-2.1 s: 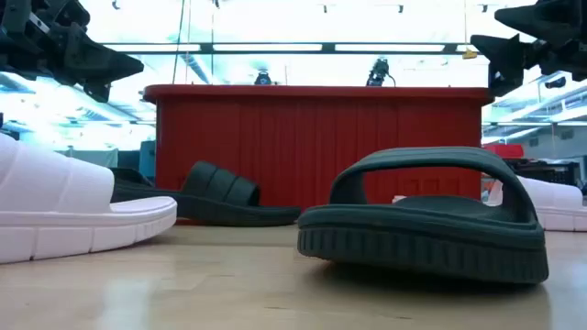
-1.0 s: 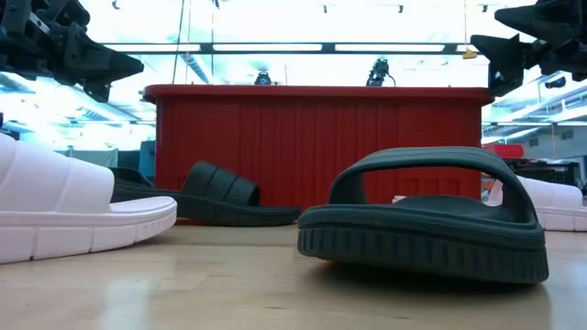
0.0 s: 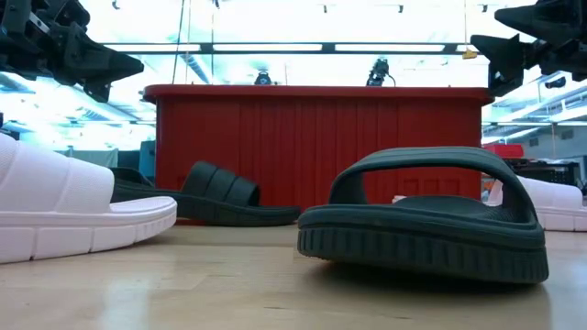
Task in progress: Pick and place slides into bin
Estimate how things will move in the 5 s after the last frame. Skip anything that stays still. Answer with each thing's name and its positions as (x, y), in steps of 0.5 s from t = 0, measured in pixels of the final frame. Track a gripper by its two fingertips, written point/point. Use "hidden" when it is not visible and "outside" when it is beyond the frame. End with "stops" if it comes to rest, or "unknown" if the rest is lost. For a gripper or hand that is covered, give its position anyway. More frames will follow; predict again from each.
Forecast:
robot's left gripper: (142, 65)/(140, 63) (142, 65)/(140, 62) (144, 68)/(142, 66) (134, 116)/(133, 115) (137, 64)/(137, 63) (51, 147)/(46, 155) (83, 157)/(81, 173) (75, 171)/(72, 186) (46, 177)/(46, 177) (67, 166)/(63, 171) (50, 194)/(28, 211)

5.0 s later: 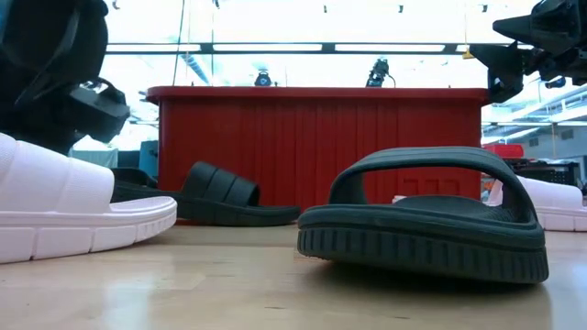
black slide sandal: (110, 197) (110, 194) (111, 197) (111, 197) (111, 197) (111, 197) (111, 197) (115, 185) (134, 127) (153, 69) hidden
black slide sandal: (204, 198) (204, 199) (208, 202) (208, 202) (208, 202) (208, 202) (208, 202) (209, 202) (213, 202) (217, 202) (218, 203)
robot's left gripper: (50, 194)/(28, 211) (50, 213)/(42, 223) (18, 204)/(18, 204) (34, 182)/(27, 190) (63, 197)/(48, 221) (71, 184)/(59, 202) (80, 195)/(72, 218) (81, 211)/(80, 221) (62, 156)/(60, 163) (79, 29)/(74, 26) outside

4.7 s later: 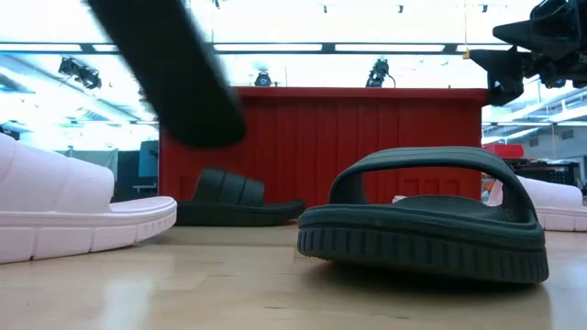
robot's left gripper: outside outside (241, 71)/(241, 73) (212, 140)/(211, 142) (218, 149)/(217, 155) (232, 121)/(229, 126) (265, 12)/(264, 11) outside (254, 59)/(253, 59) (224, 110)/(224, 111) (241, 28)/(241, 27)
robot's right gripper: (494, 34)/(470, 55) (494, 35)/(470, 56) (494, 35)/(470, 57) (494, 36)/(470, 57) (494, 36)/(470, 57) (494, 36)/(470, 57) (494, 35)/(470, 57) (484, 23)/(465, 53) outside outside (287, 26)/(296, 50)

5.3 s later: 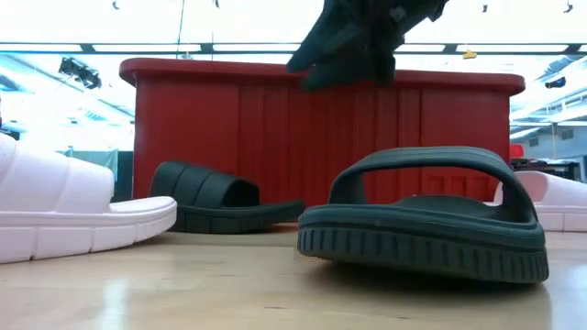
black slide sandal: (209, 203) (209, 203) (209, 203) (209, 203) (209, 203) (209, 203) (206, 202) (191, 198) (198, 165) (267, 63) (299, 17)
robot's left gripper: outside (140, 32)/(134, 30) (108, 135)/(105, 139) (119, 147)/(116, 151) (119, 150)/(116, 154) (115, 148)/(111, 153) (116, 147)/(112, 152) (115, 147)/(111, 152) (110, 147)/(105, 152) (98, 147)/(95, 149) (104, 133)/(103, 134)
robot's right gripper: (292, 72)/(303, 89) (287, 127)/(303, 134) (267, 118)/(284, 125) (257, 107)/(273, 121) (255, 68)/(270, 96) (248, 127)/(271, 154) (207, 157)/(233, 185) (199, 173)/(215, 190) (193, 131)/(195, 134) outside outside

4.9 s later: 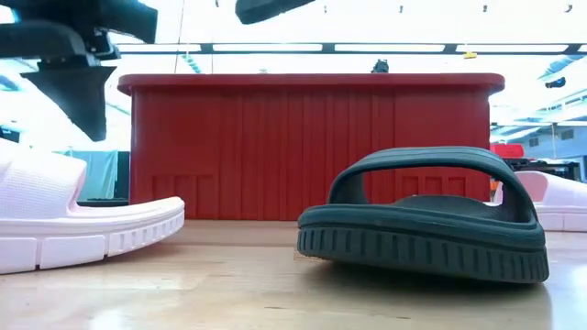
black slide sandal: (289, 2) (341, 75) (332, 79) hidden hidden hidden hidden hidden hidden hidden hidden
black slide sandal: (425, 218) (425, 218) (425, 218) (425, 218) (425, 218) (425, 218) (425, 218) (425, 218) (425, 218) (406, 216) (370, 214)
robot's left gripper: (102, 138)/(101, 139) (133, 97)/(133, 98) (198, 35)/(198, 36) outside outside outside (246, 5)/(246, 5) (260, 19)/(257, 16) outside outside outside
robot's right gripper: outside (337, 69)/(337, 70) (335, 91)/(334, 91) (343, 141)/(343, 141) (345, 165)/(346, 166) (344, 136)/(348, 140) (352, 21)/(350, 37) outside outside/(483, 41) (448, 152)/(443, 173) (411, 153)/(411, 176)

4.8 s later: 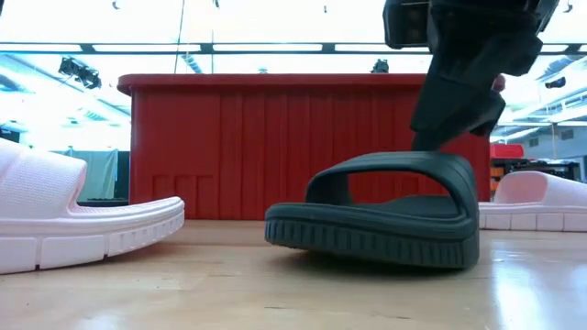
black slide sandal: (379, 214) (358, 215) (357, 118) (356, 21) hidden hidden hidden hidden hidden hidden hidden
robot's right gripper: (419, 126)/(418, 151) (367, 134)/(370, 168) (311, 6)/(311, 13) outside (320, 96)/(321, 97) (301, 131)/(302, 132) (313, 160)/(314, 161) (322, 178)/(335, 186) (340, 155)/(358, 165) (376, 110)/(391, 120) (385, 90)/(399, 101)

